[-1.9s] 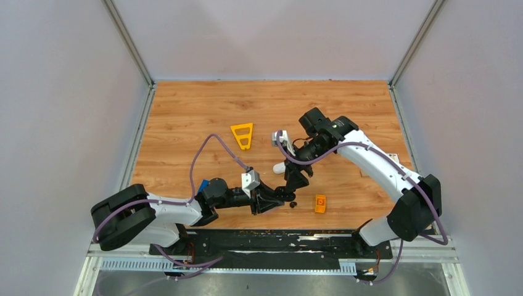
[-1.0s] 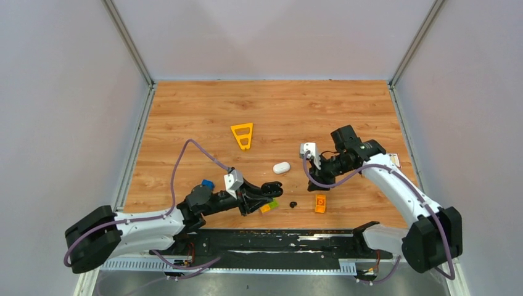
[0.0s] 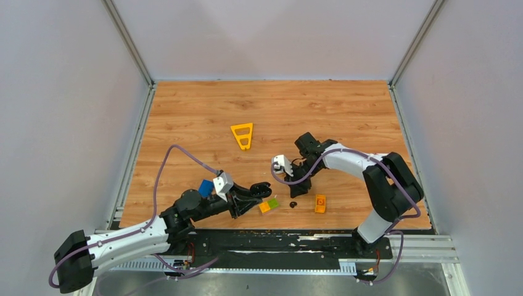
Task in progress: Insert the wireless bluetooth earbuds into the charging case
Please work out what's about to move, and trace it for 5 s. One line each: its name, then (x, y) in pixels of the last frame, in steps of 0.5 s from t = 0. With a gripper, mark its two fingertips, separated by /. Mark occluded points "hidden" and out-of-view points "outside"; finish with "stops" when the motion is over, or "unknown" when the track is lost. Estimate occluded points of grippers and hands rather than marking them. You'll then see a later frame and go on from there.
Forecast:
black earbud: (293, 204) (293, 204) (293, 205) (293, 205) (293, 205) (293, 205) (293, 204) (293, 206) (295, 207) (296, 200) (292, 182)
robot's right gripper: (291, 197)/(291, 192) (291, 201)/(290, 195) (292, 203)/(291, 198) (292, 205)/(291, 200) (293, 205)/(292, 201) (290, 202)/(289, 198) (290, 203)/(289, 198) (292, 205)/(291, 201) (294, 206)/(294, 205) (295, 199)/(295, 198) (290, 177)/(290, 176)

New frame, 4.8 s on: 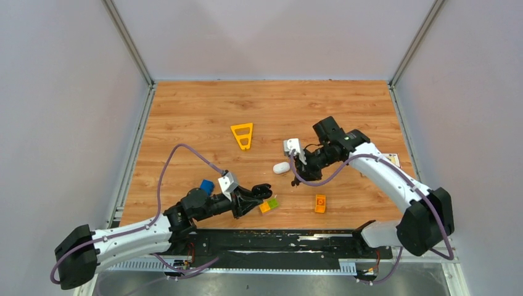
black charging case: (261, 191) (267, 190) stops
black earbud: (295, 183) (286, 180) (282, 181) (280, 185) (278, 187) (277, 188) (277, 188) (277, 189) stops
robot's left gripper: (260, 195)/(262, 200) (267, 195)/(269, 199) stops
robot's right gripper: (294, 182)/(294, 181) (286, 176)/(285, 175) (282, 180)/(281, 179) (280, 184)/(279, 183) (279, 184)/(279, 183) (277, 186)/(277, 185) (277, 187)/(277, 186) (277, 188)/(277, 187) (279, 190)/(278, 186) (294, 157)/(294, 155) (304, 151)/(305, 150)

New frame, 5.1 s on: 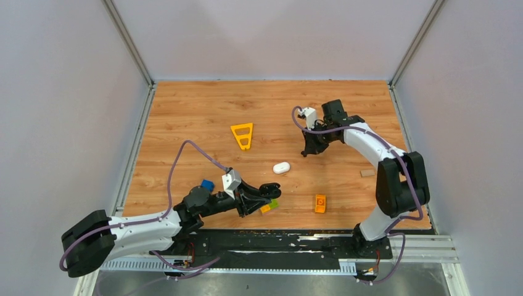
black earbud: (304, 154) (304, 154) (300, 156) (291, 162) (291, 162) (291, 162) (289, 163) (288, 162) (288, 164) (289, 166) (291, 169)
robot's right gripper: (305, 152)/(306, 152) (308, 149)/(309, 149) (309, 150)/(311, 149) (295, 158)/(296, 157) (296, 152)/(297, 151) (297, 165)/(300, 162) (290, 167)/(292, 165) (290, 163)/(292, 160) (284, 148)/(284, 145) (284, 156)/(284, 154) (294, 166)/(294, 163)

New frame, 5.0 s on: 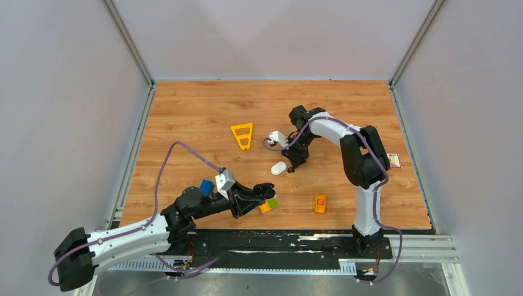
robot's right gripper: (295, 167)/(295, 164) (295, 161)/(295, 159) (291, 164)/(291, 162) (292, 168)/(292, 165) (293, 173)/(292, 170) (291, 173)/(291, 170) (290, 173)/(290, 171) (291, 166)/(291, 165) (298, 167)/(298, 166) (291, 175)/(290, 173) (285, 174)/(285, 172)

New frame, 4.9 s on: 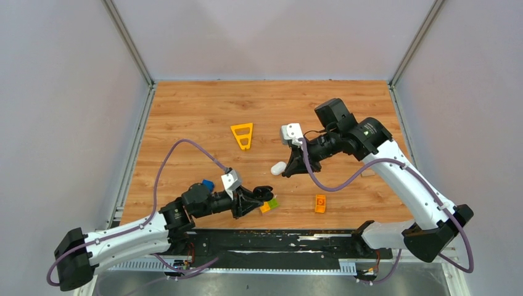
black charging case: (263, 193) (265, 194) (267, 195) (268, 195) (268, 195) (268, 195) (268, 195) (266, 191) (264, 188) (268, 187) (290, 184)
black earbud: (285, 174) (276, 178) (272, 190) (268, 193) hidden hidden (267, 195) hidden hidden hidden hidden
robot's left gripper: (261, 198)/(263, 202) (263, 199)/(265, 203) (266, 199)/(267, 204) (267, 199)/(268, 204) (266, 198)/(268, 203) (266, 198)/(268, 203) (266, 198)/(267, 203) (266, 197)/(267, 202) (263, 190)/(265, 194) (263, 193)/(266, 195) (289, 188)/(292, 188)
robot's right gripper: (286, 174)/(285, 172) (276, 177)/(275, 175) (271, 188)/(271, 186) (266, 189)/(265, 188) (263, 194)/(263, 192) (263, 196)/(262, 193) (266, 194)/(264, 188) (275, 203)/(269, 183) (283, 194)/(280, 171) (303, 178)/(311, 168) (303, 177)/(309, 166)

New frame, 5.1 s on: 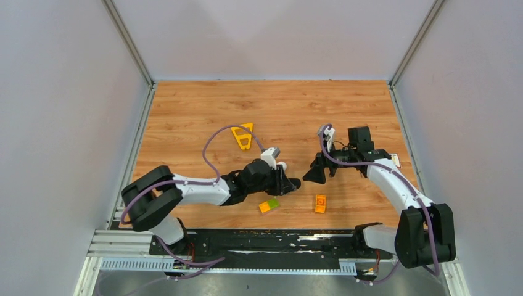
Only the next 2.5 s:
robot's left gripper: (291, 188)/(295, 188) (295, 189)/(300, 189) (283, 192)/(292, 193) (246, 161)/(261, 167) (193, 155)/(217, 159) unknown
robot's right gripper: (303, 177)/(309, 166) (306, 173)/(314, 161) (307, 172)/(315, 160) (308, 171)/(317, 159) (321, 156)/(338, 148) unknown

